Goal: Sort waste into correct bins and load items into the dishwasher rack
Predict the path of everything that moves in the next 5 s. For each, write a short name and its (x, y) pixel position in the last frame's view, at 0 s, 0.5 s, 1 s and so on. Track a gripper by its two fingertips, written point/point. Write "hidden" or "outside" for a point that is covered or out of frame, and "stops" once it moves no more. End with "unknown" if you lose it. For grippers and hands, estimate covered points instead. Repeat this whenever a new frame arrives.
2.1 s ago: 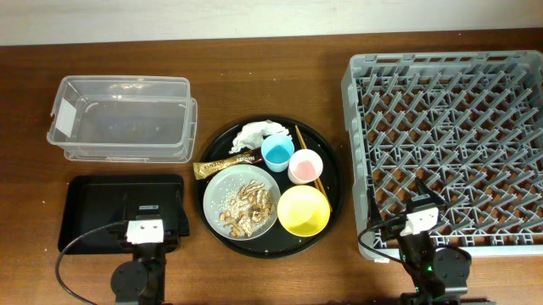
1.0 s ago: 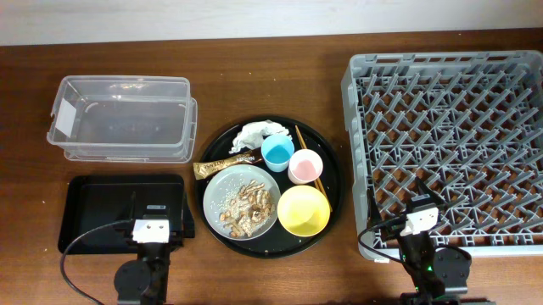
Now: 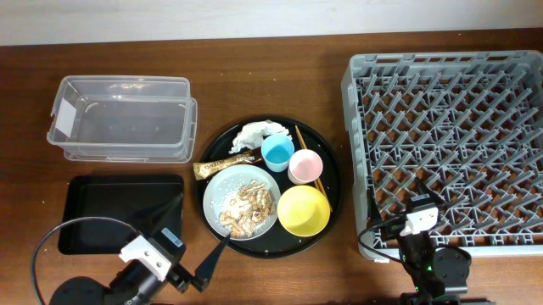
robot's left gripper: (182, 194)/(228, 234) (190, 187)/(228, 191) (129, 195)/(174, 176) (114, 200)/(160, 177) stops
robot's right gripper: (370, 190)/(413, 179) (370, 190)/(413, 179) (370, 190)/(413, 179) (342, 215)/(372, 186) (358, 187)/(383, 169) (265, 179)/(297, 161) (276, 148)/(315, 147) (250, 158)/(280, 146) (282, 175)/(307, 171) (284, 177)/(305, 173) (281, 173)/(302, 170)

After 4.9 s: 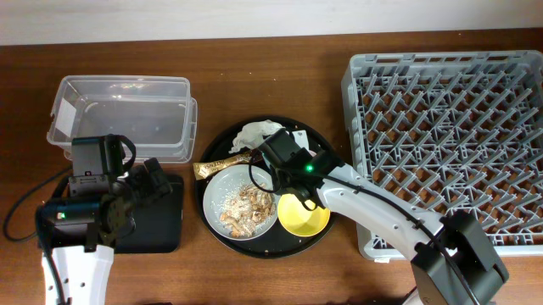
pink cup: hidden hidden hidden (436, 86) (462, 80) (438, 90) (437, 101) (439, 108) (442, 115) (443, 119) (443, 119)
robot's right gripper: (281, 175)/(305, 171) (285, 173)/(296, 172) (291, 173)/(292, 173) (303, 150)/(304, 150) (475, 64)/(475, 64) (434, 89)/(434, 89) (460, 100)/(459, 101) (488, 82)/(490, 91) (255, 161)/(282, 149) (255, 157)/(270, 150) (260, 147)/(260, 147)

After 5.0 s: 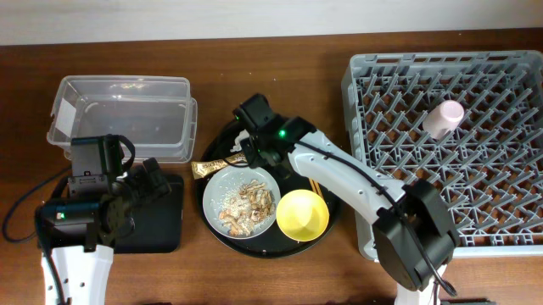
blue cup: hidden (454, 85) (426, 111) (418, 131) (419, 134) (411, 129) (420, 135) (419, 147) (428, 158) (426, 160) (425, 162)
robot's right gripper: (260, 147)/(260, 147) (452, 70)/(452, 70) (424, 118)/(424, 118) (424, 126)/(424, 126) (444, 125)/(444, 125) (420, 124)/(420, 124) (426, 126)/(426, 126) (438, 138)/(441, 146) (463, 142)/(464, 143) (437, 143)/(437, 144) (427, 142)/(429, 143)

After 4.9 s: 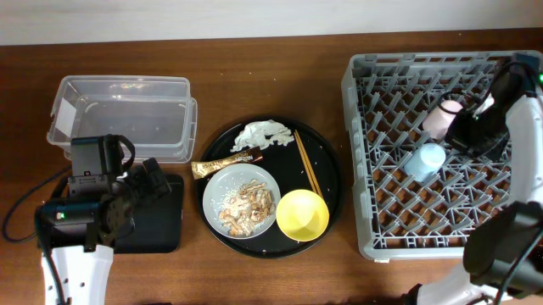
yellow bowl: (302, 215) (302, 215) (302, 215) (300, 213) (439, 128) (520, 86) (514, 108) (507, 130) (505, 139) (503, 143) (504, 144)
robot's right gripper: (452, 152)/(452, 152) (288, 194)/(321, 189) (272, 225)/(284, 220) (277, 223)/(277, 223) (466, 77)/(466, 77) (509, 78)/(509, 78) (505, 101)/(505, 101) (538, 126)/(539, 137) (522, 108)/(522, 109) (516, 131)/(516, 131) (478, 109)/(506, 144)

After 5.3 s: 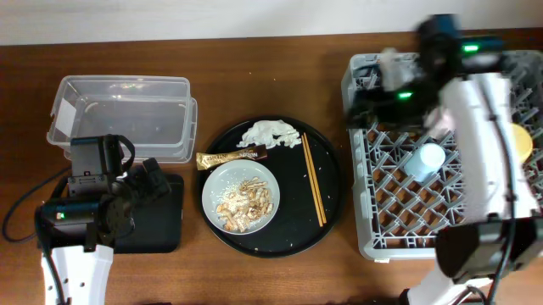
grey plate: (241, 197) (241, 197) (241, 197) (241, 197) (241, 197) (241, 196) (243, 196) (244, 195) (242, 193) (235, 191) (215, 186)
food scraps: (244, 205) (244, 205) (244, 205) (244, 205) (244, 205) (245, 205) (247, 204) (249, 203) (246, 201) (239, 200) (220, 196)
robot's left gripper: (112, 199)/(157, 176) (112, 199)/(157, 176) (112, 191)/(157, 168) (232, 170)/(281, 165) (278, 171)/(314, 173) (274, 172)/(300, 170) (268, 176)/(291, 172) (274, 177)/(287, 174) (274, 183)/(274, 183) (283, 188)/(283, 188) (268, 188)/(268, 188)
robot's right gripper: (352, 122)/(389, 126) (315, 124)/(358, 115) (438, 106)/(484, 119) stops

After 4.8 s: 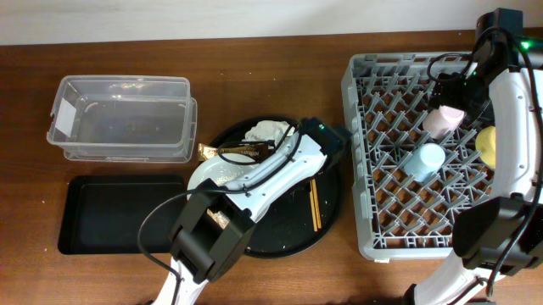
grey plate: (227, 191) (191, 175) (130, 173) (112, 184) (121, 199) (121, 190) (121, 181) (115, 183) (120, 177) (125, 170) (121, 176)
food scraps: (231, 201) (199, 186) (142, 181) (117, 194) (115, 211) (115, 206) (115, 200) (108, 210) stops
robot's left gripper: (270, 191)/(270, 191) (232, 163)/(232, 163) (170, 144)/(170, 144) (147, 157)/(147, 157) (152, 169)/(152, 169) (149, 149)/(149, 149) (131, 149)/(131, 149) (110, 153)/(110, 153) (111, 148)/(111, 148) (115, 145)/(115, 145) (113, 151)/(113, 151)

